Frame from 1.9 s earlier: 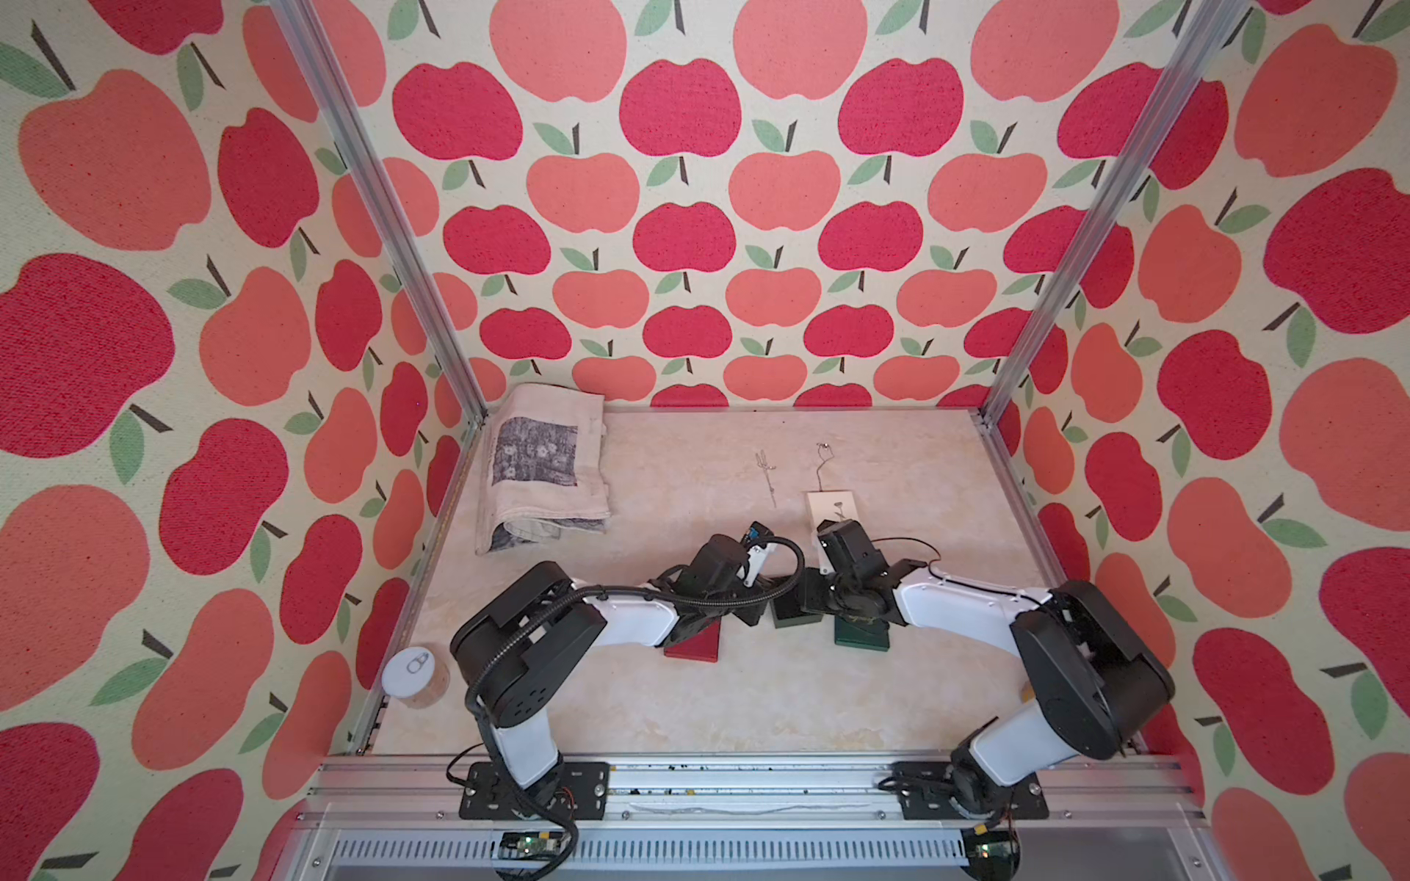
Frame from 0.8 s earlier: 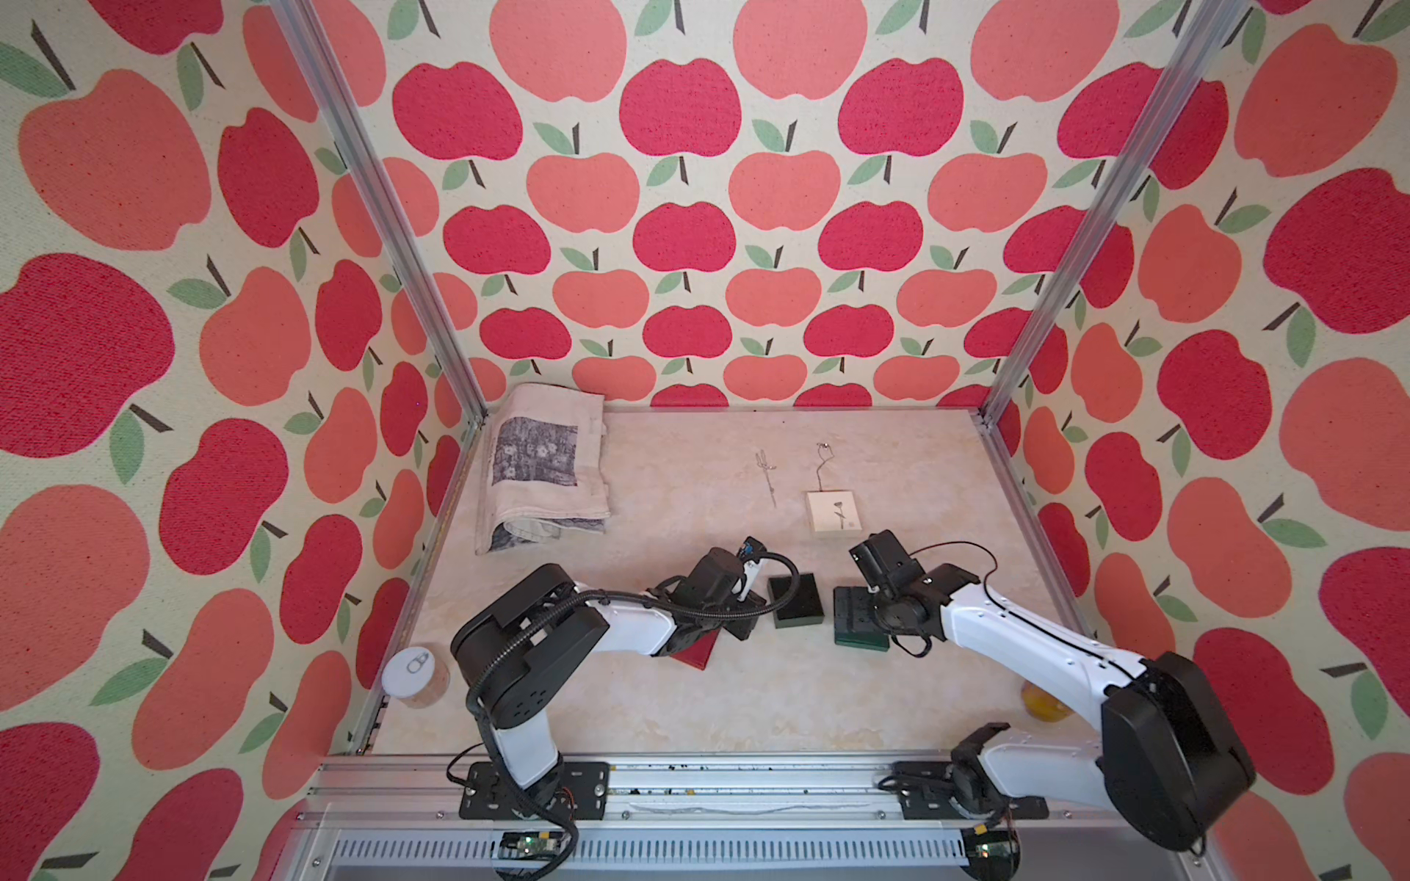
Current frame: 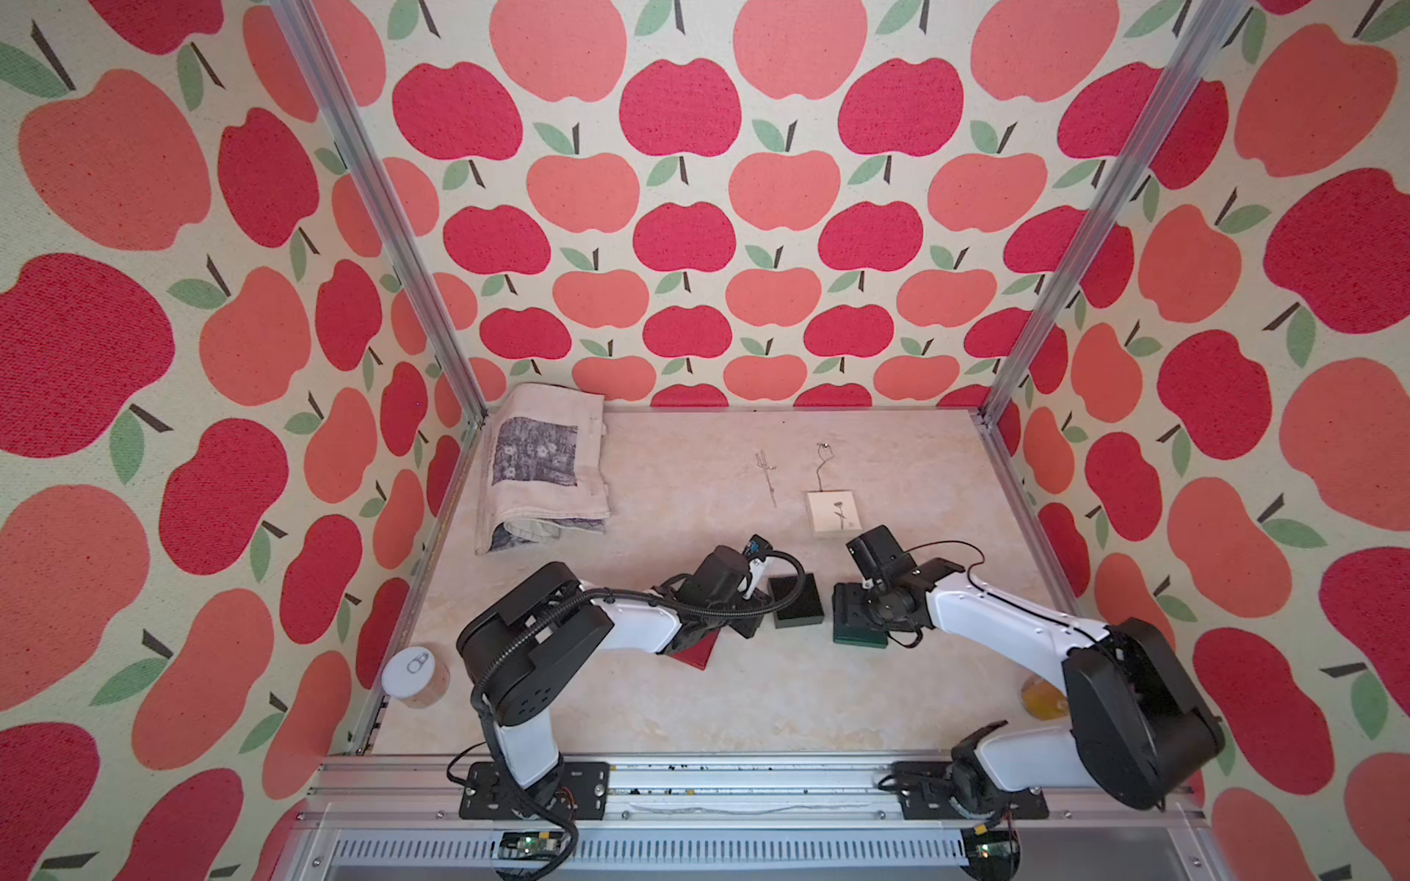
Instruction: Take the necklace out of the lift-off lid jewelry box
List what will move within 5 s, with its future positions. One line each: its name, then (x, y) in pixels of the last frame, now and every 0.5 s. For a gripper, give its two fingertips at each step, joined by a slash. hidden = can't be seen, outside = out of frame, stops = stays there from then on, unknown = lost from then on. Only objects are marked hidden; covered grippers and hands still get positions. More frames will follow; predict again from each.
green box lid: (859, 623) (853, 601) (831, 592) (815, 593) (809, 598) (805, 603) (804, 604) (803, 605) (802, 606) (793, 581) (782, 549)
robot's left gripper: (761, 596)/(770, 602) (765, 596)/(773, 602) (764, 597)/(772, 604) (767, 596)/(776, 602) (770, 599)/(778, 605) (770, 602)/(778, 608) (769, 603)/(777, 608) (762, 605)/(770, 611) (755, 594)/(764, 600) (738, 579)/(748, 586) (721, 580)/(732, 587)
robot's right gripper: (837, 611)/(882, 615) (828, 592)/(871, 591) (807, 584)/(848, 583) (790, 585)/(829, 582) (784, 589)/(824, 585) (781, 592)/(823, 588) (779, 596)/(824, 591) (775, 596)/(822, 593) (778, 595)/(822, 592) (779, 597)/(817, 594) (766, 550)/(800, 553)

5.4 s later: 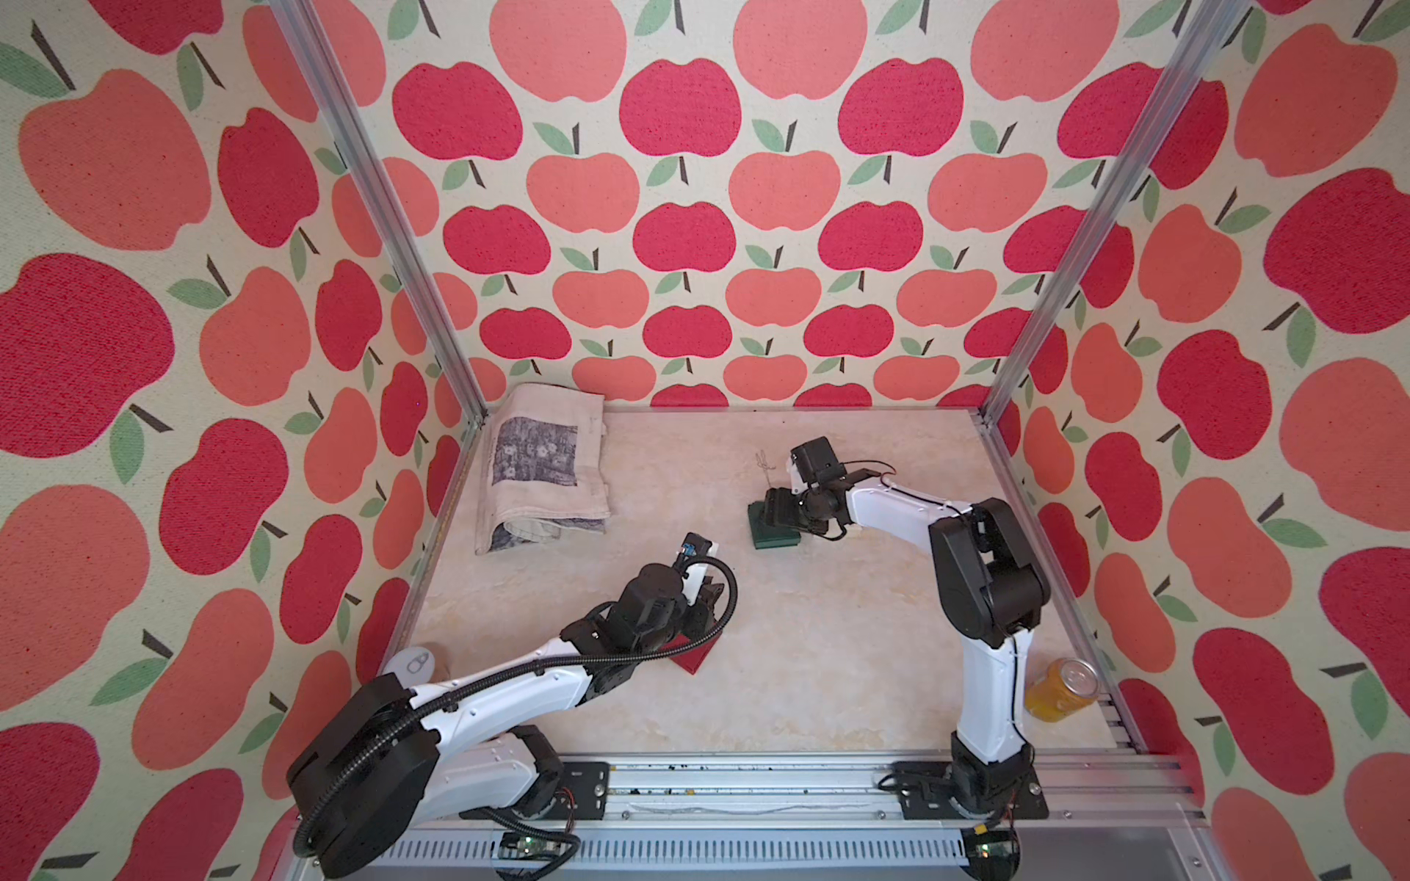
red box lid: (687, 639) (687, 639) (687, 639) (687, 638) (687, 636) (687, 632) (689, 631) (690, 630) (745, 628) (800, 619) (811, 617)
robot's left gripper: (711, 581)/(722, 588) (701, 584)/(719, 594) (679, 570)/(705, 580) (648, 618)/(670, 618) (659, 629)/(678, 628) (656, 633)/(679, 632) (656, 627)/(683, 626) (660, 628)/(675, 627) (713, 629)/(726, 631) (782, 615)/(793, 618) (775, 614)/(798, 620)
robot's right gripper: (761, 516)/(794, 523) (759, 507)/(794, 517) (765, 497)/(804, 506) (738, 602)/(775, 598) (695, 651)/(726, 646) (692, 644)/(712, 643) (698, 634)/(714, 634) (698, 635)/(713, 635) (746, 624)/(762, 625) (813, 616)/(832, 619) (818, 610)/(837, 613)

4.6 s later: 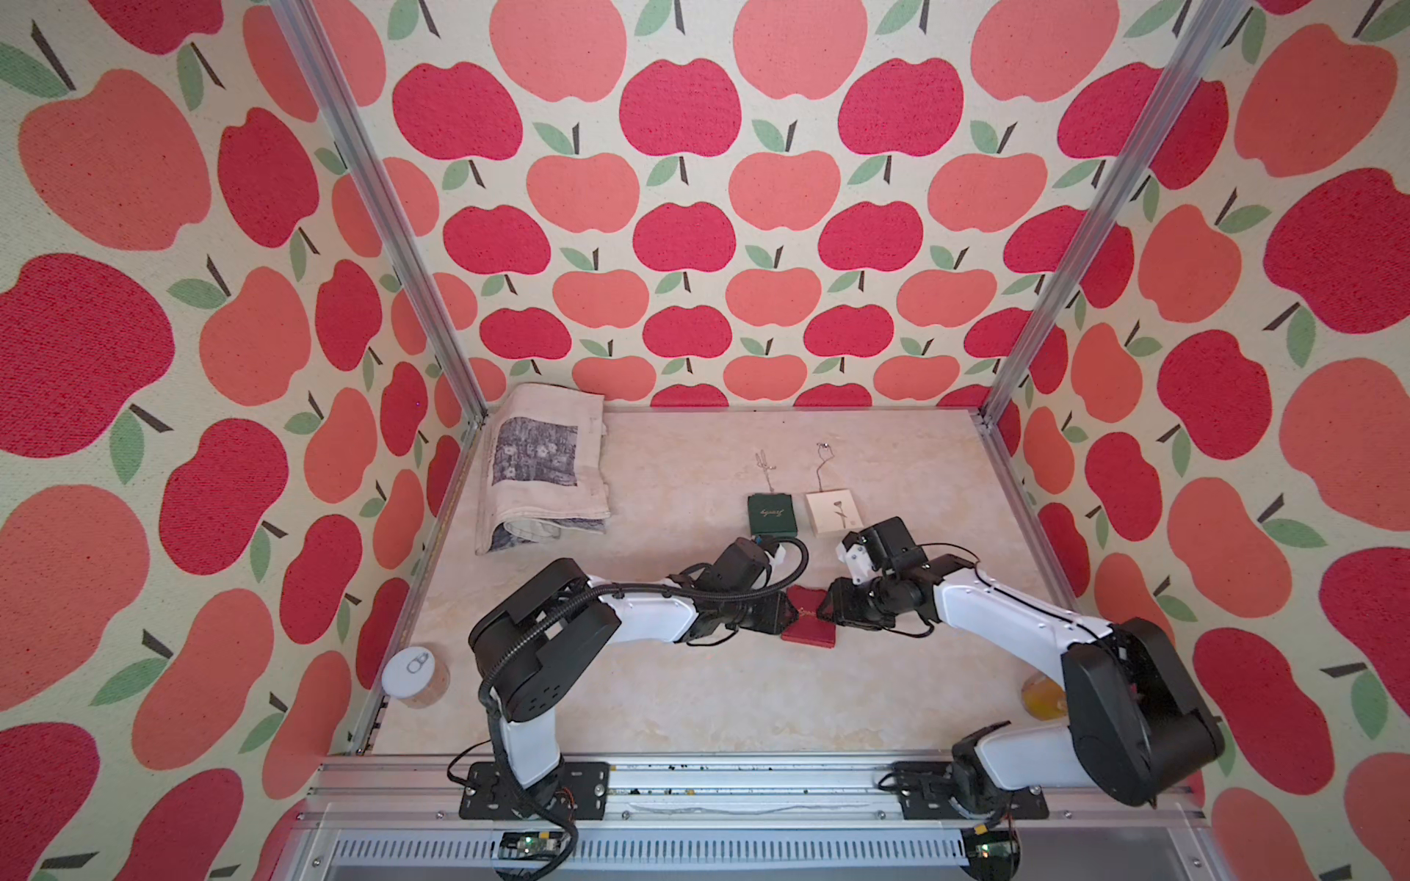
robot's left gripper: (784, 614)/(798, 617) (774, 607)/(798, 614) (749, 590)/(776, 598) (716, 570)/(744, 577) (704, 572)/(733, 580) (695, 575)/(725, 583) (688, 578)/(719, 586) (687, 579)/(719, 587) (687, 579)/(720, 587) (688, 575)/(724, 584) (698, 548)/(740, 580)
robot's right gripper: (817, 614)/(835, 617) (817, 607)/(837, 610) (830, 600)/(856, 602) (812, 604)/(863, 601) (791, 609)/(841, 609) (766, 597)/(815, 592) (766, 615)/(816, 598) (769, 616)/(819, 597) (775, 624)/(821, 606) (779, 624)/(820, 607) (797, 589)/(838, 575)

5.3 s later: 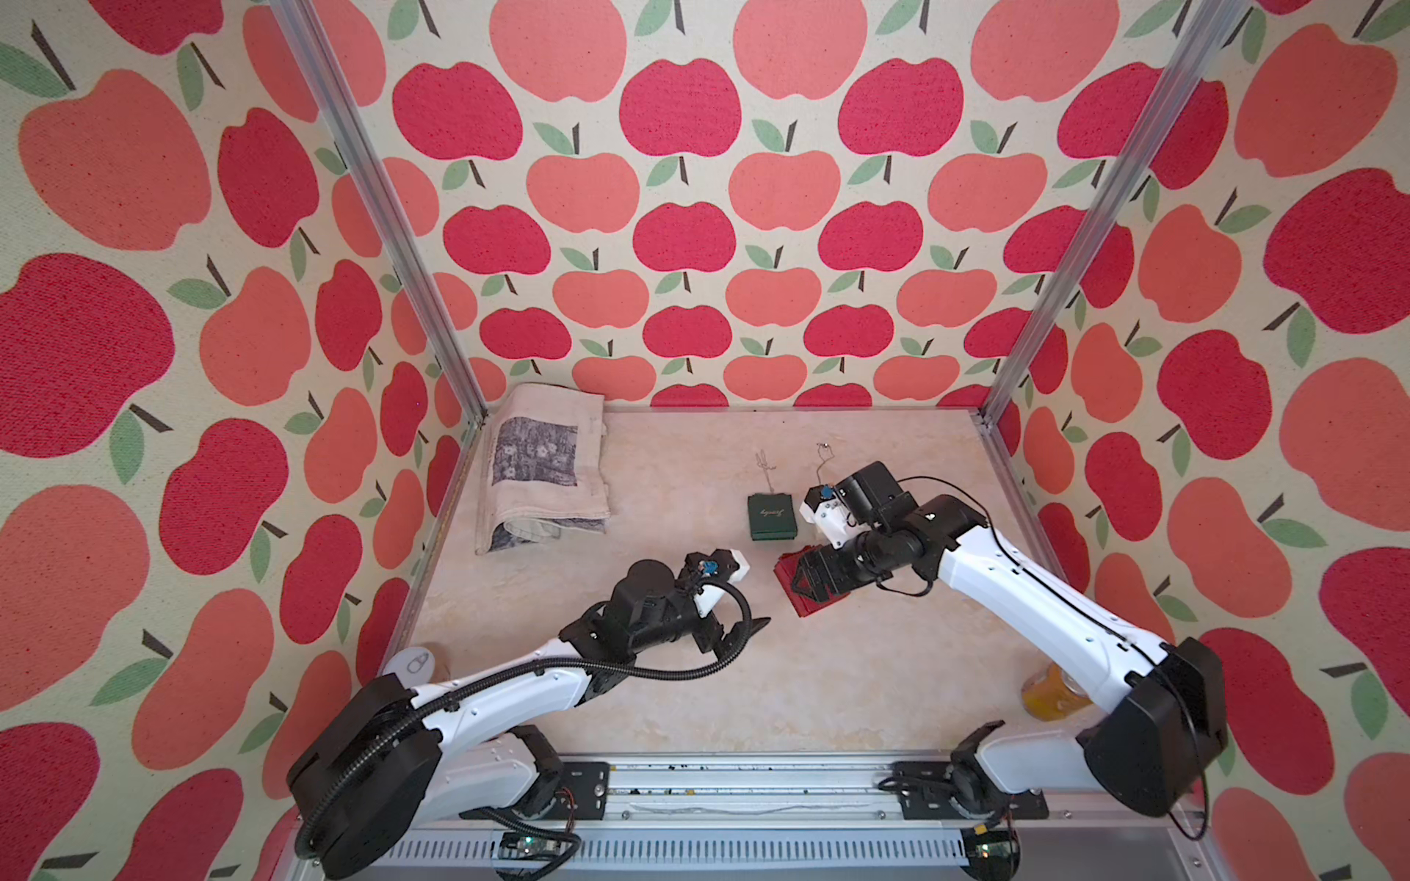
red box lid: (808, 579) (808, 580) (808, 581) (808, 581) (808, 581) (808, 581) (808, 581) (811, 580) (824, 571) (847, 589) (850, 617)
red box base: hidden hidden hidden hidden hidden hidden hidden (804, 588) (797, 593) (781, 599) (773, 601)
robot's left gripper: (735, 566)/(767, 618) (760, 574)/(787, 631) (772, 569)/(800, 625) (771, 567)/(800, 622) (775, 570)/(803, 624) (777, 573)/(801, 621) (777, 574)/(800, 621) (779, 571)/(802, 618) (767, 582)/(790, 628) (750, 590)/(774, 635) (742, 590)/(768, 634)
robot's right gripper: (793, 587)/(832, 573) (792, 589)/(829, 576) (792, 589)/(829, 576) (790, 590)/(827, 577) (790, 591)/(827, 579) (789, 592)/(825, 580) (789, 593)/(825, 580) (794, 588)/(829, 577) (802, 576)/(836, 568) (837, 585)/(876, 586) (833, 611)/(881, 613)

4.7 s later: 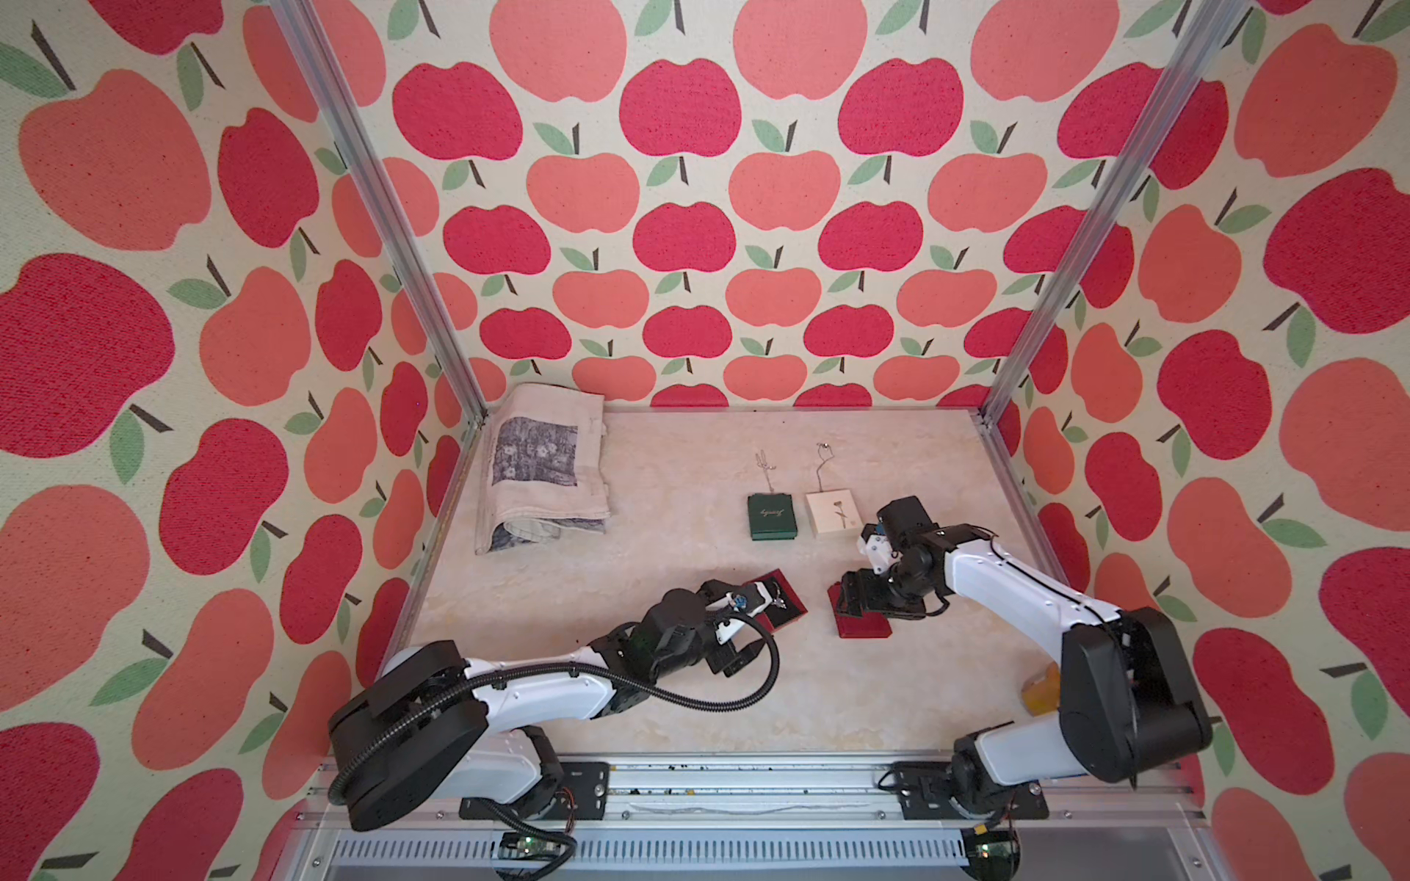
robot's left gripper: (743, 591)/(769, 635) (742, 590)/(768, 634) (742, 590)/(769, 634) (742, 586)/(769, 631) (741, 587)/(768, 631) (737, 581)/(771, 634) (718, 584)/(757, 632) (698, 577)/(740, 617) (697, 583)/(736, 619) (705, 592)/(739, 624) (718, 600)/(748, 627)
robot's right gripper: (838, 610)/(879, 613) (834, 594)/(881, 595) (801, 579)/(821, 576) (784, 585)/(796, 583) (786, 585)/(787, 585) (790, 585)/(791, 584) (808, 585)/(810, 584) (799, 603)/(801, 602) (794, 599)/(797, 599) (787, 599)/(800, 598) (767, 598)/(784, 592)

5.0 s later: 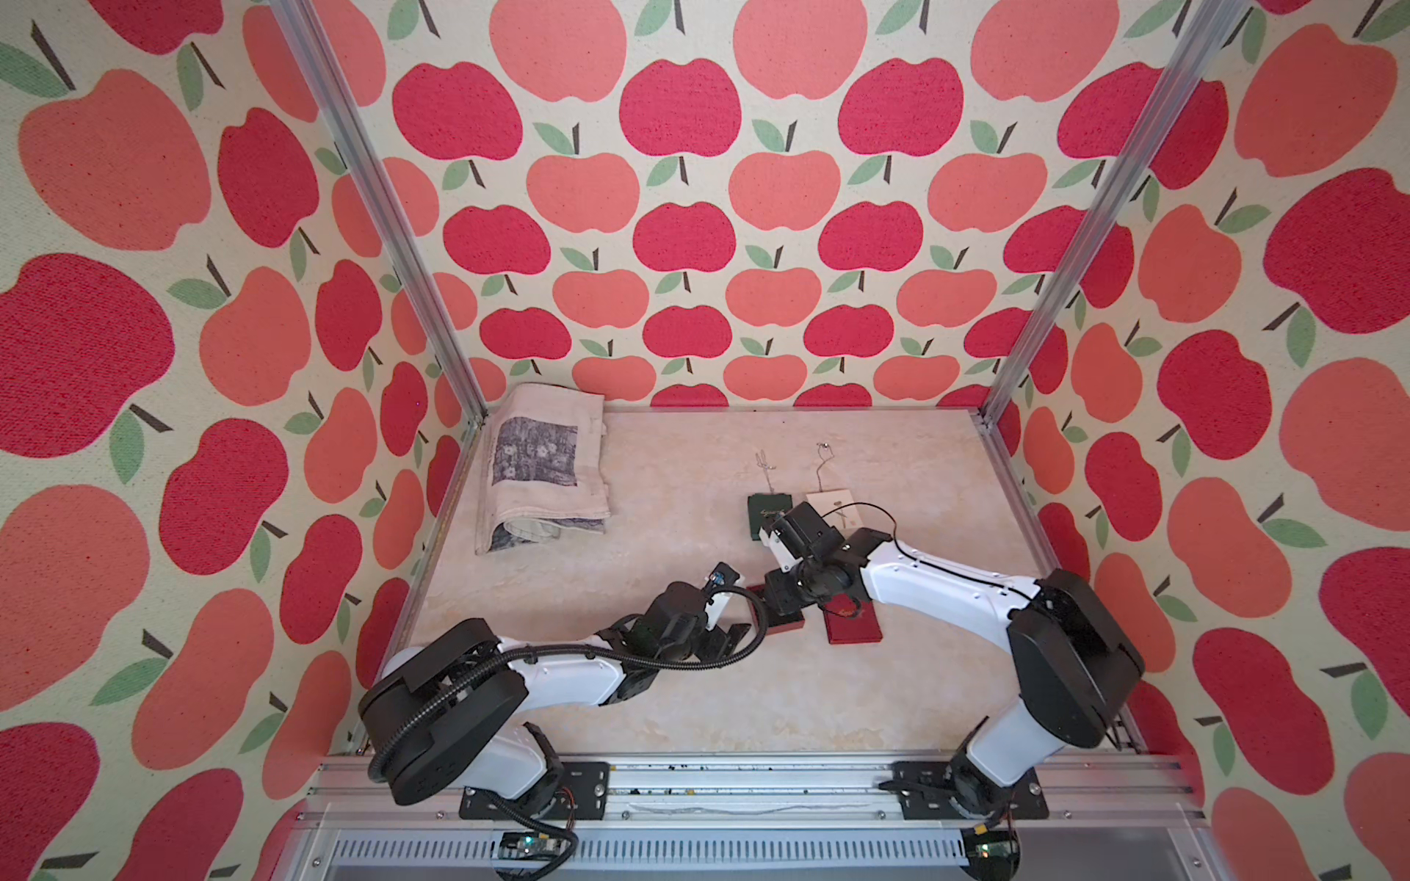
robot's left gripper: (719, 600)/(748, 627) (723, 601)/(752, 627) (723, 601)/(751, 626) (725, 601)/(751, 625) (740, 605)/(764, 633) (757, 597)/(777, 623) (766, 606)/(768, 608) stops

